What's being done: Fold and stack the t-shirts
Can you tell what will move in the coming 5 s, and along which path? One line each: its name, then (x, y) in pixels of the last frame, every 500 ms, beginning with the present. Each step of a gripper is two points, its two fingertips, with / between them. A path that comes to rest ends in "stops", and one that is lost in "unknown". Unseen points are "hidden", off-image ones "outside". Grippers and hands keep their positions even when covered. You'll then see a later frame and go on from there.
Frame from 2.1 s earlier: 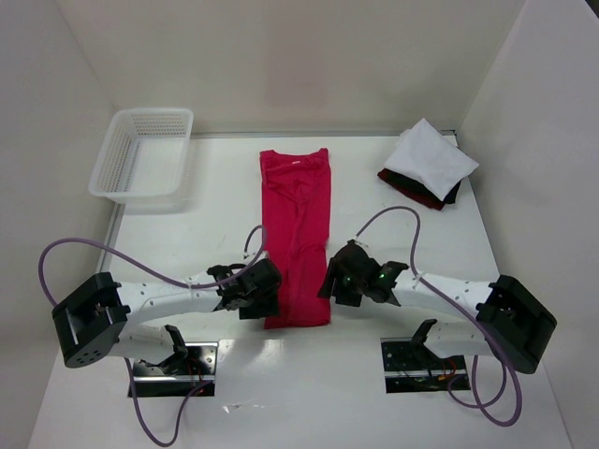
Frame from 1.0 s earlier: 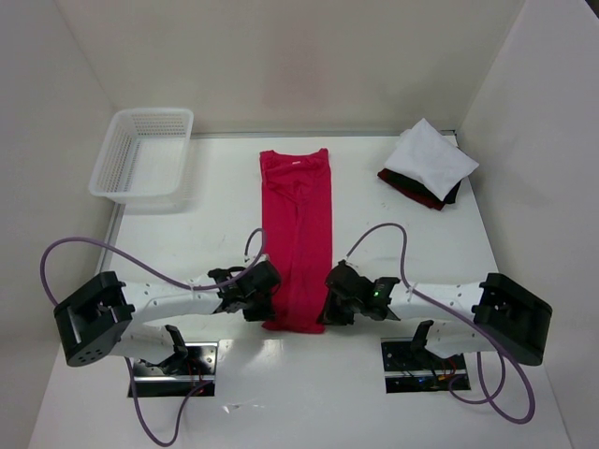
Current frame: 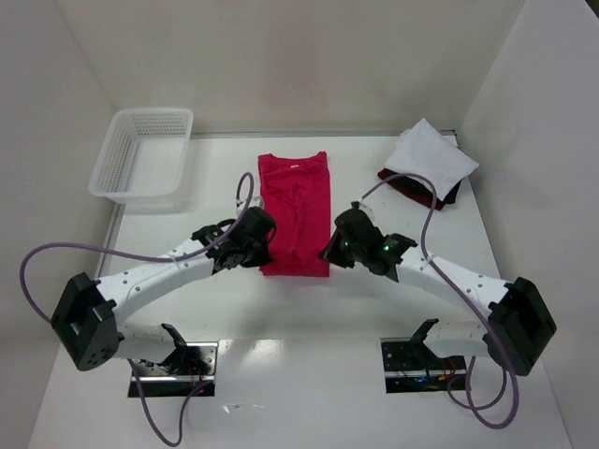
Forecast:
left gripper: (271, 260)/(265, 263) (274, 220)/(266, 222) (275, 204)/(257, 206) (271, 196)/(254, 199) (279, 240)/(272, 241) (281, 227)/(274, 229) (279, 209)/(271, 211) (275, 199)/(256, 202) (271, 218)/(248, 222) (274, 248)/(249, 250) (277, 254)/(253, 257)
right gripper: (321, 256)/(327, 260) (323, 217)/(329, 221) (317, 205)/(330, 212) (323, 187)/(337, 196) (327, 227)/(333, 231) (322, 225)/(329, 229) (316, 219)/(324, 223) (315, 197)/(324, 202) (321, 202)/(334, 210) (320, 232)/(339, 241) (319, 248)/(338, 256)

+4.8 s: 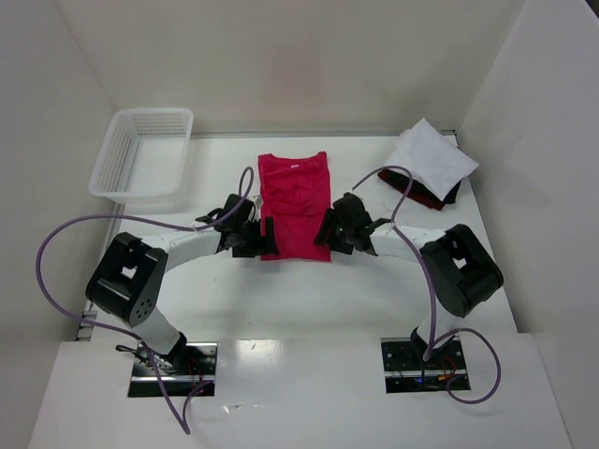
red t-shirt: (296, 208) (296, 208) (296, 208) (296, 208) (295, 210) (290, 213) (284, 228) (279, 224) (277, 218) stops
left gripper: (277, 254)/(253, 256) (277, 254)/(254, 257) (275, 256)/(258, 258) (269, 258)/(262, 259) (264, 259)/(259, 260) (263, 261)/(258, 262) (258, 269)/(253, 271) (246, 240)/(242, 244) (243, 208)/(239, 212) (245, 196)/(237, 200) (249, 198)/(232, 203)
right gripper: (315, 242)/(335, 251) (323, 257)/(341, 265) (324, 258)/(336, 265) (329, 257)/(335, 262) (332, 256)/(337, 261) (332, 254)/(336, 259) (327, 254)/(330, 260) (320, 217)/(324, 223) (313, 191)/(317, 196) (309, 185)/(318, 191) (310, 190)/(327, 198)

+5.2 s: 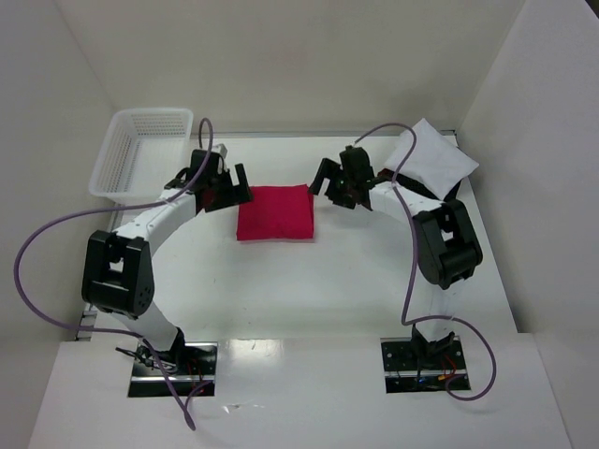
red t-shirt: (275, 213) (275, 213) (275, 213) (275, 213) (286, 202) (331, 164) (395, 131) (432, 139) (432, 152) (431, 159) (431, 159)
left gripper: (251, 199)/(230, 205) (250, 213)/(227, 218) (247, 209)/(224, 214) (241, 204)/(218, 210) (240, 203)/(217, 209) (238, 203)/(215, 209) (242, 208)/(221, 212) (246, 199)/(225, 202) (247, 199)/(225, 202) (245, 195)/(222, 199) (235, 181)/(212, 188)
right gripper: (311, 192)/(330, 201) (298, 207)/(319, 215) (297, 210)/(318, 217) (296, 207)/(312, 214) (309, 196)/(316, 201) (347, 150)/(353, 155) (406, 116)/(412, 122) (455, 128)/(461, 134) (453, 140)/(461, 148) (451, 129)/(469, 144) (446, 144)/(465, 160)

